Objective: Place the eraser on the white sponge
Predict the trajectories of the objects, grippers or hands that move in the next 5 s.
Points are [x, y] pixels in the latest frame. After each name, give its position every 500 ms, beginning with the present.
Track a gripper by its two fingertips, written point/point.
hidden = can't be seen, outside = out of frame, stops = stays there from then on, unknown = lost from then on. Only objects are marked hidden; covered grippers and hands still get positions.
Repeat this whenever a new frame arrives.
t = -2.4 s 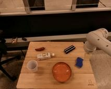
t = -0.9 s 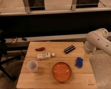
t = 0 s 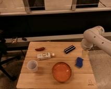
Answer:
robot's right gripper: [83, 61]/[80, 49] [81, 60]/[77, 48] [79, 59]/[76, 48] [78, 59]/[75, 48] [77, 59]/[73, 48] [77, 59]/[73, 48] [75, 58]/[72, 48] [75, 58]/[71, 48] [75, 57]/[71, 48] [74, 57]/[70, 49] [74, 58]/[70, 49]

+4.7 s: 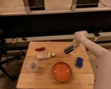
black eraser with white stripes: [70, 49] [70, 49] [70, 49] [70, 49] [70, 49] [70, 49] [70, 49] [70, 50] [70, 49] [71, 50] [72, 50]
robot's right gripper: [74, 57]/[70, 49] [74, 58]/[70, 49] [73, 58]/[69, 49] [72, 58]/[68, 50] [72, 58]/[68, 50] [71, 58]/[67, 50] [71, 57]/[68, 51] [71, 57]/[68, 51] [71, 57]/[68, 50] [72, 54]/[71, 53] [73, 54]/[73, 53]

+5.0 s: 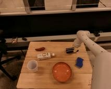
black eraser with white stripes: [72, 50] [74, 51] [74, 51] [75, 51] [77, 53] [78, 53] [80, 55] [81, 56] [81, 57] stops
robot's right gripper: [73, 54]/[73, 53] [76, 55]/[76, 55] [76, 55]/[75, 55] [76, 55]/[75, 55] [78, 57]/[78, 56] [80, 58]/[80, 57] [81, 59]/[81, 58] [82, 60]/[82, 59] [82, 61]/[82, 60] [83, 62]/[82, 60] [83, 63]/[81, 60]

